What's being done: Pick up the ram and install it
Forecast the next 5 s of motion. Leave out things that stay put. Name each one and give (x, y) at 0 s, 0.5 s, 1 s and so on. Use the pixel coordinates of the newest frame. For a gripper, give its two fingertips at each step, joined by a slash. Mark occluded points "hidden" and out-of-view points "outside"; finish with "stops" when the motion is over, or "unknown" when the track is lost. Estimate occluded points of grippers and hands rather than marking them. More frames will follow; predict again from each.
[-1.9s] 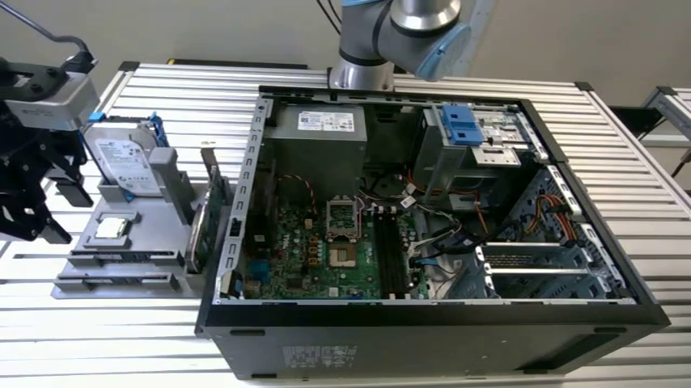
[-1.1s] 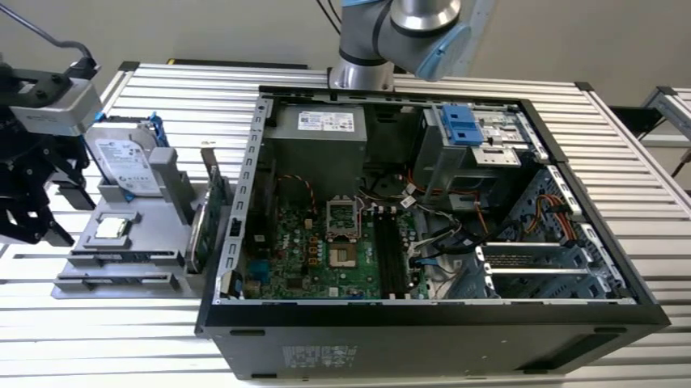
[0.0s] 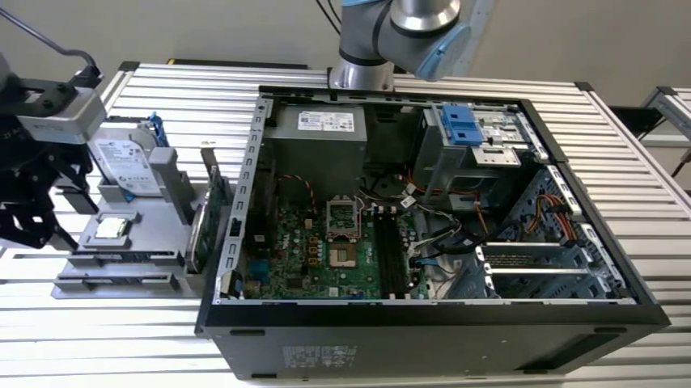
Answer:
gripper: (53, 258)/(90, 193) (55, 260)/(92, 196) (57, 262)/(94, 198) (59, 264)/(94, 199) (59, 264)/(95, 200) (60, 265)/(96, 201) (61, 266)/(97, 202) (63, 268)/(98, 204) (64, 269)/(99, 206) stops

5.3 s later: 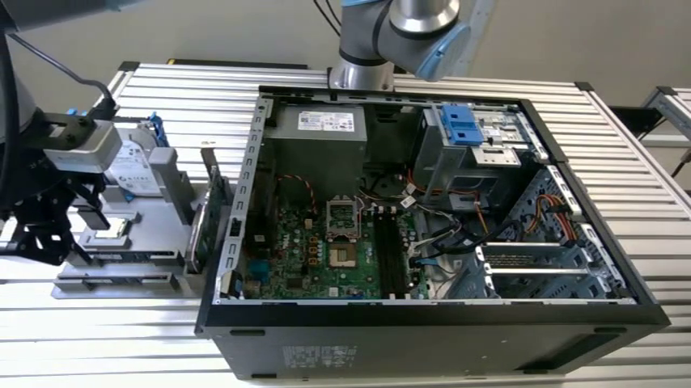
gripper: (69, 274)/(102, 210) (70, 275)/(103, 212) (72, 277)/(104, 214) (74, 279)/(106, 216) (76, 281)/(107, 218) (78, 283)/(109, 220) (79, 284)/(110, 222) (81, 286)/(112, 224) stops

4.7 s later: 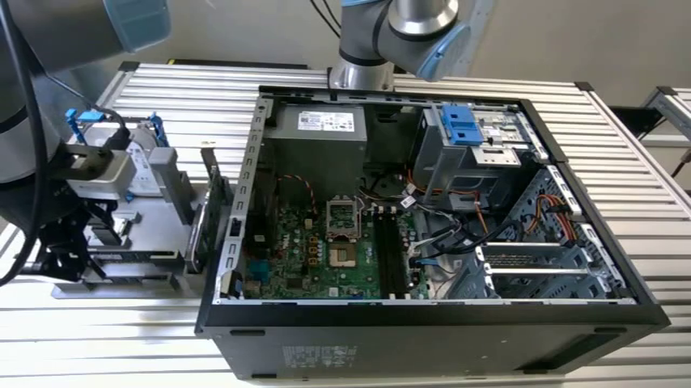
gripper: (84, 289)/(113, 227) (85, 290)/(114, 228) (86, 292)/(115, 230) (88, 293)/(116, 232) (89, 295)/(117, 234) (91, 297)/(118, 236) (93, 298)/(119, 238) (95, 300)/(120, 240) (96, 302)/(121, 242) stops

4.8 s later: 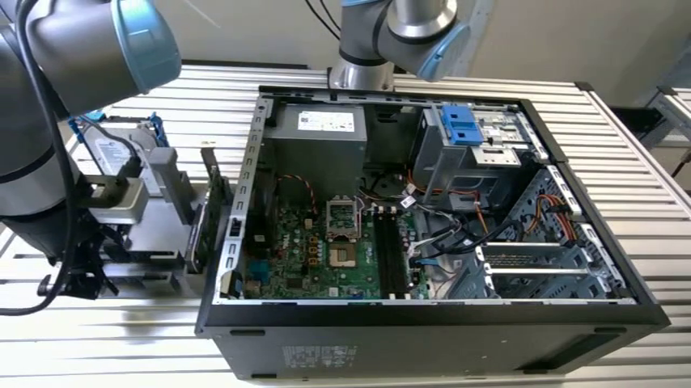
gripper: (99, 306)/(122, 246) (99, 308)/(122, 248) (100, 310)/(122, 249) (100, 311)/(122, 250) (100, 311)/(122, 250) (100, 311)/(122, 250) (101, 311)/(122, 250) (101, 310)/(123, 250) (101, 310)/(123, 250) (117, 283)/(117, 283) (117, 283)/(117, 283)

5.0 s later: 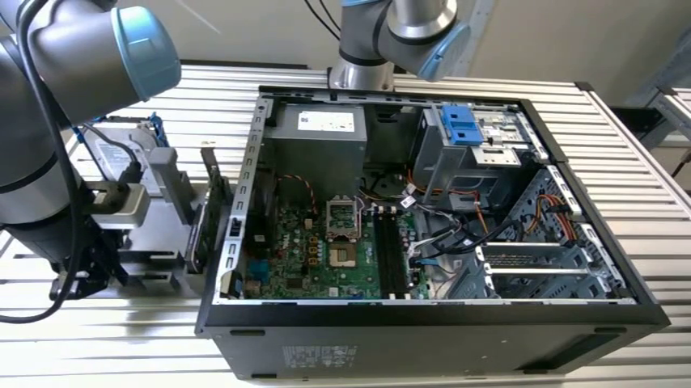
RAM stick: (117, 281) (116, 281) (115, 280) (115, 279) (114, 278) (112, 276) (111, 274) (109, 272) (108, 270) stops
gripper: (117, 283)/(117, 283) (117, 283)/(117, 283) (117, 283)/(117, 283) (116, 282)/(116, 282) (114, 280)/(114, 280) (112, 278)/(112, 278) (110, 276)/(110, 276) (109, 274)/(109, 274) stops

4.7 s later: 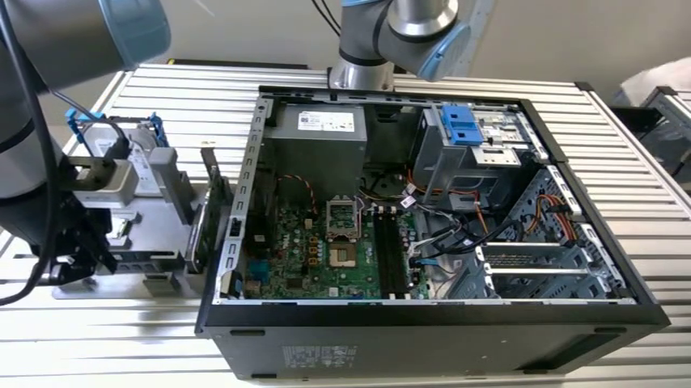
RAM stick: (106, 268) (105, 267) (104, 266) (103, 265) (103, 264) (101, 262) (100, 260) (99, 258) (97, 257) stops
gripper: (106, 270)/(106, 270) (105, 269)/(105, 269) (105, 269)/(105, 269) (104, 268)/(104, 268) (103, 267)/(103, 267) (101, 265)/(101, 265) (100, 263)/(100, 263) (98, 261)/(98, 261) (96, 259)/(96, 259) stops

